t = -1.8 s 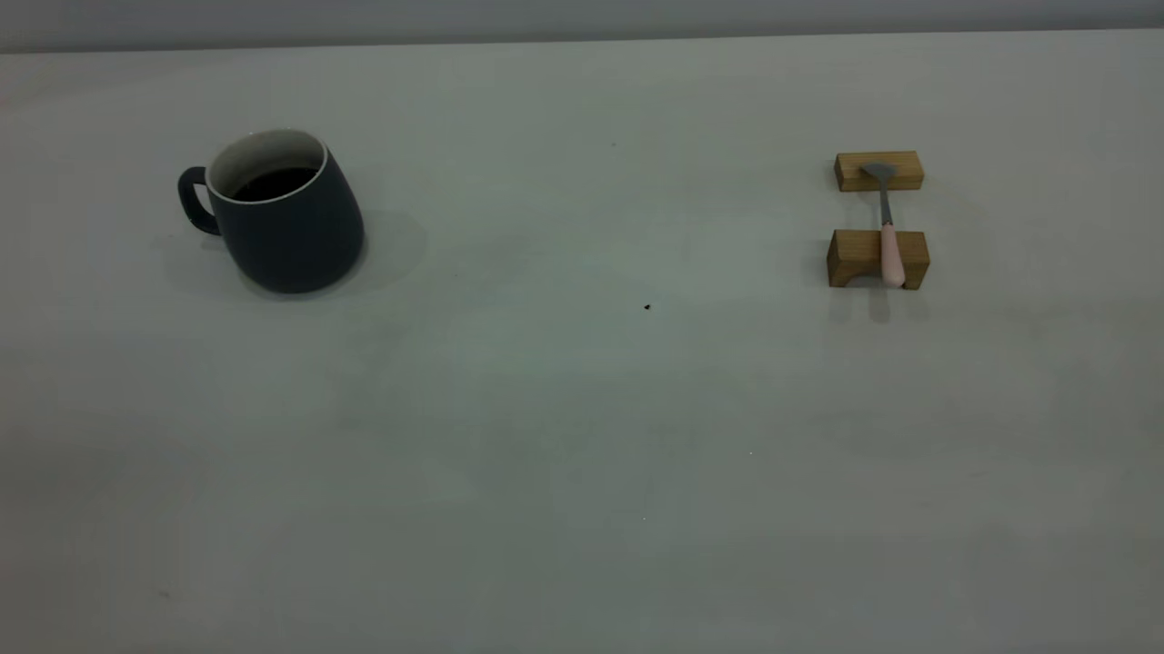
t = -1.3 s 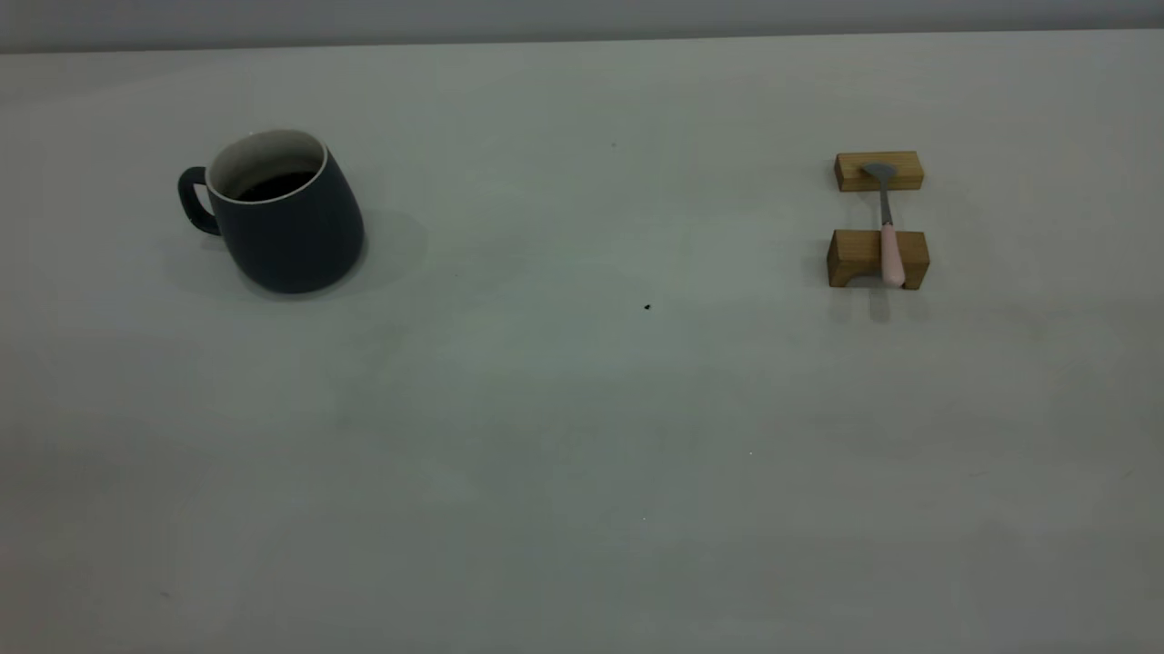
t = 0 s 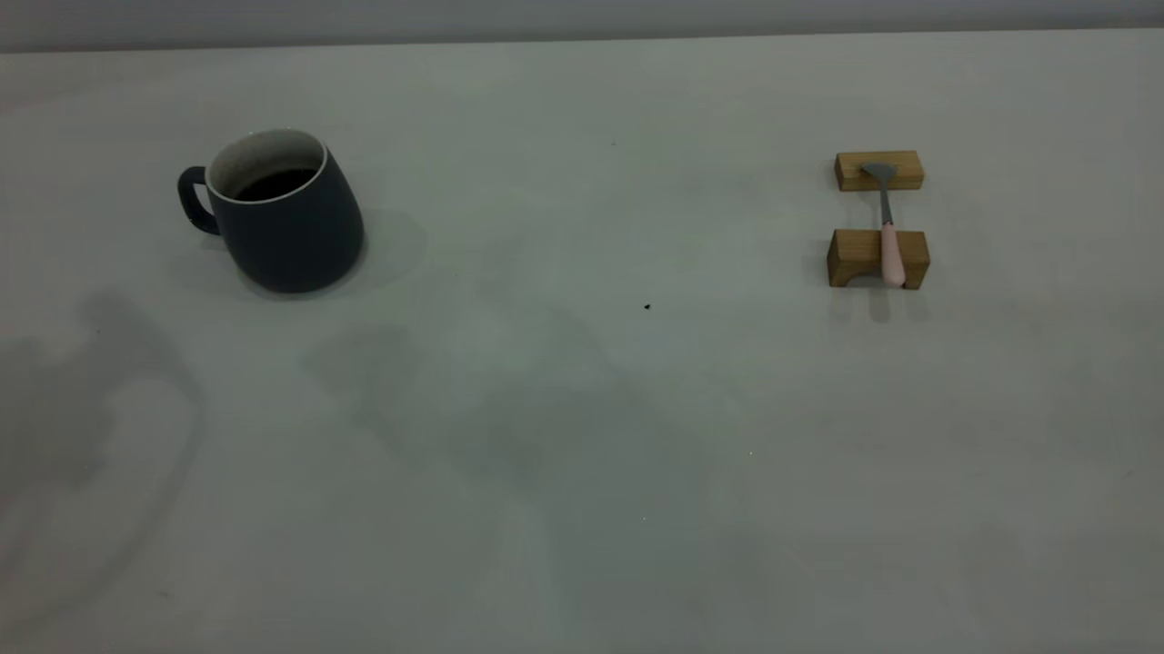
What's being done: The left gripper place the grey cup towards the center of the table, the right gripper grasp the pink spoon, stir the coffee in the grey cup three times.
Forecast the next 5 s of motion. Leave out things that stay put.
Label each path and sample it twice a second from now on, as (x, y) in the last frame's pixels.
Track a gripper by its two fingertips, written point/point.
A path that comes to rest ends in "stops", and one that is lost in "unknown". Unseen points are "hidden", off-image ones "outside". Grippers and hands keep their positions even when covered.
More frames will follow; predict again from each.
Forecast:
grey cup with coffee: (280, 211) (280, 211) (280, 211) (280, 211) (279, 213) (296, 221) (367, 229) (483, 233) (549, 241) stops
robot's left gripper: outside (20, 70)/(14, 146) (118, 99)/(89, 167) (183, 143)/(152, 202) (194, 164)/(169, 212) (193, 176)/(182, 198) (283, 182)/(274, 204) (408, 186)/(404, 210) (470, 200)/(465, 225) (470, 199)/(464, 224) (475, 186)/(464, 232)

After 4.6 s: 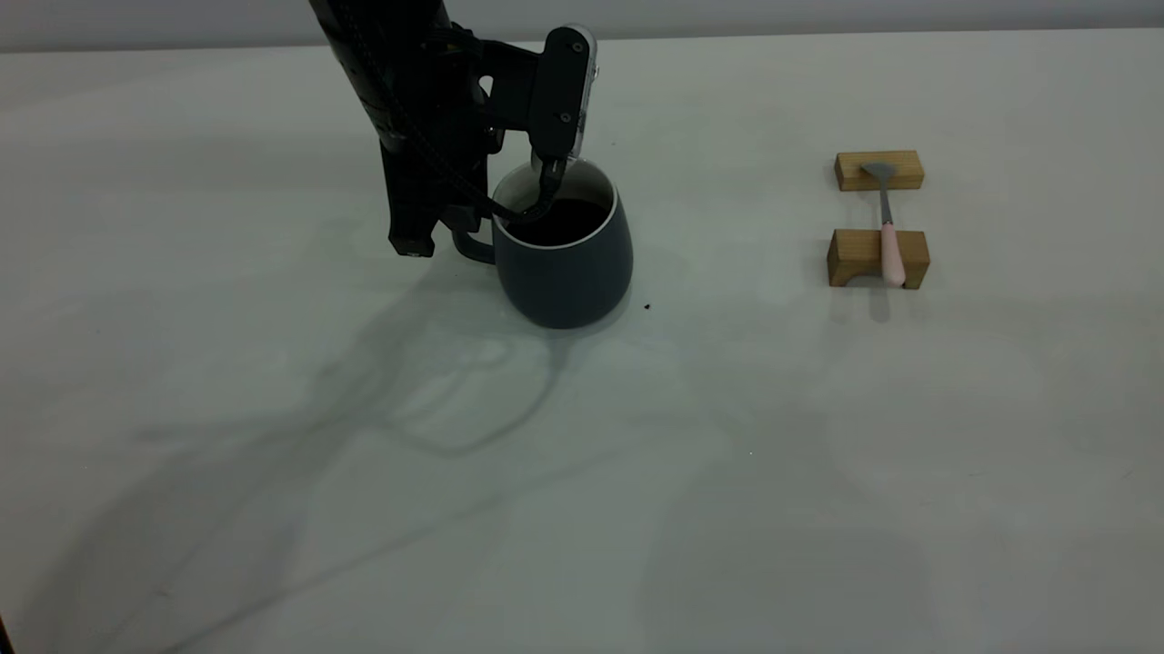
robot's left gripper: (471, 198)/(466, 223) (475, 178)/(461, 235) outside outside outside outside outside outside stops

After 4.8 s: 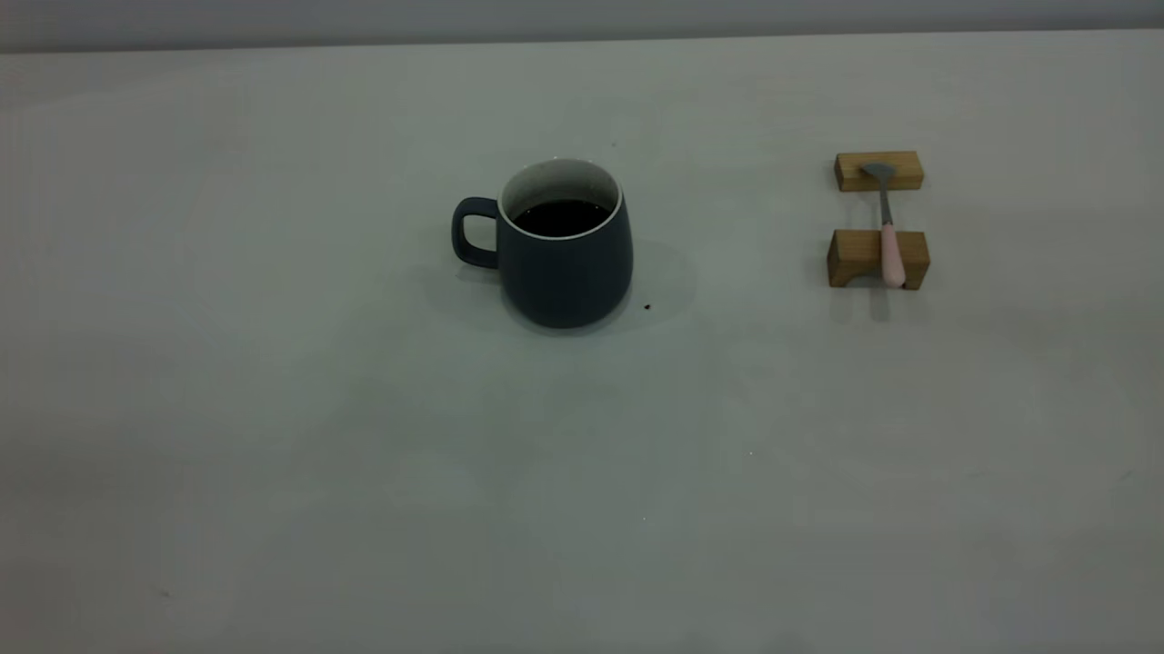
pink-handled spoon: (888, 227) (888, 227) (888, 227) (888, 227) (892, 227) (906, 227) hidden (667, 51) (567, 4) (545, 98) (544, 166)
robot's right gripper: outside outside (920, 245)/(1012, 232) (852, 276)/(931, 260) (862, 285)/(936, 267) (893, 275)/(921, 268) (918, 201)/(938, 196) (675, 66)/(698, 81) outside (497, 13)/(504, 35) (500, 94)/(502, 114)

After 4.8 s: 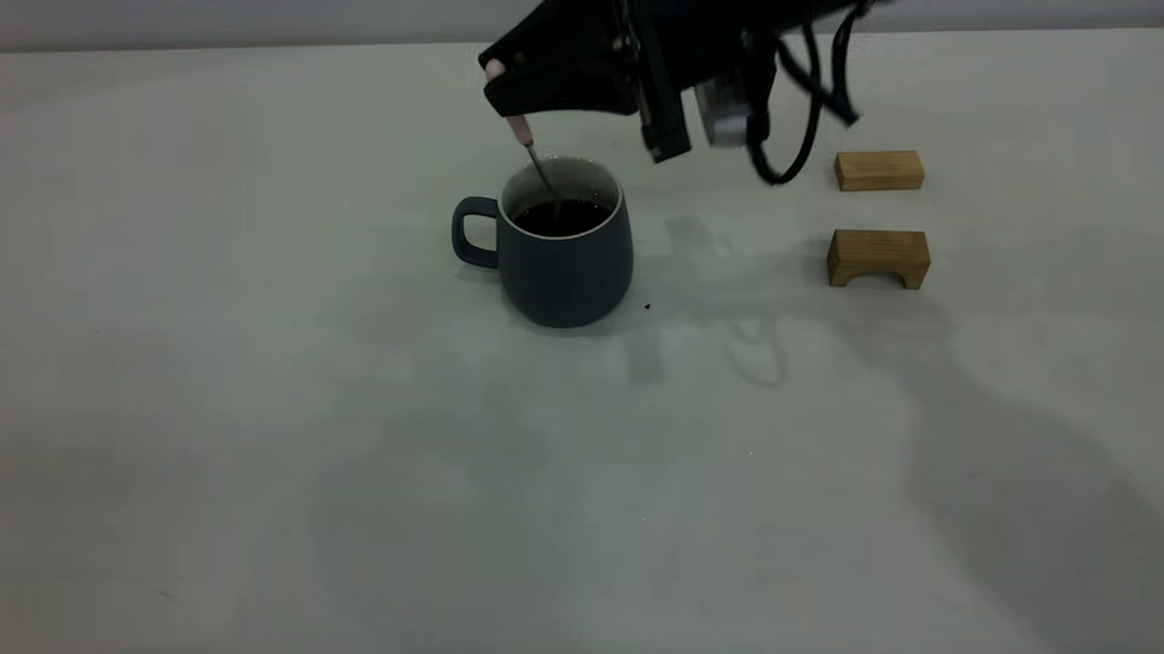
pink-handled spoon: (536, 160) (560, 178) (566, 187) (571, 196) (574, 196) (576, 195) (574, 196) (554, 205) (535, 213) (524, 218) (524, 218)
robot's right gripper: (496, 72)/(500, 93) (534, 112)/(535, 131) (510, 93)/(510, 111) (544, 128)/(546, 145) (541, 103)/(543, 123) (513, 139)/(517, 159) (563, 141)/(567, 161) (552, 135)/(579, 211) outside/(623, 106) outside outside

